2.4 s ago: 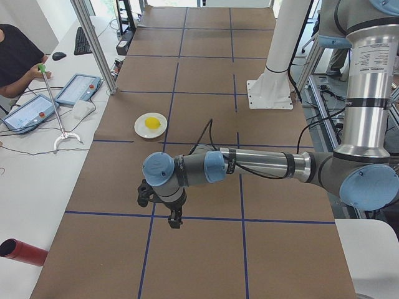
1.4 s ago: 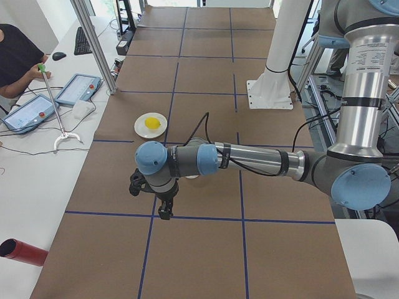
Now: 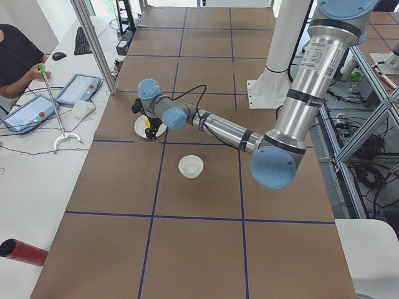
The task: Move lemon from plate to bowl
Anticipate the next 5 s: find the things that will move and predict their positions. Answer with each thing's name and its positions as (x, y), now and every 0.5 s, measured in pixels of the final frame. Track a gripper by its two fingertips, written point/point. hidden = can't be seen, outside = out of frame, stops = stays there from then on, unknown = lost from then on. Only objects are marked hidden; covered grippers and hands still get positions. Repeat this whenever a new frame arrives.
yellow lemon: (152, 123) (152, 123) (152, 123) (152, 123) (152, 123) (160, 130) (171, 142) (182, 153) (187, 157) (192, 161) (194, 163)
black robot gripper: (150, 139)/(153, 135) (149, 134)/(152, 131) (147, 130)/(150, 126) (145, 125)/(148, 122) (145, 128)/(148, 125) (153, 137)/(155, 133) (163, 148)/(166, 144) (174, 160)/(177, 155) (179, 164)/(182, 159) (184, 168)/(187, 163) (183, 174)/(185, 170)

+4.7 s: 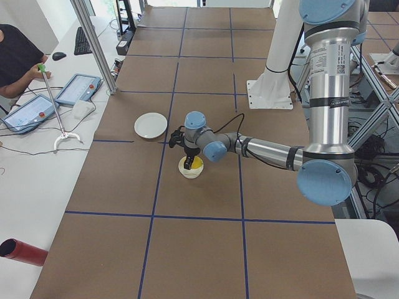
black robot gripper: (186, 169)/(189, 165) (180, 178)/(182, 174) (173, 187)/(176, 183) (165, 203)/(168, 199) (161, 231)/(164, 226) (176, 239)/(178, 234) (178, 240)/(180, 236) (178, 238)/(180, 234) (178, 236)/(180, 232) stops

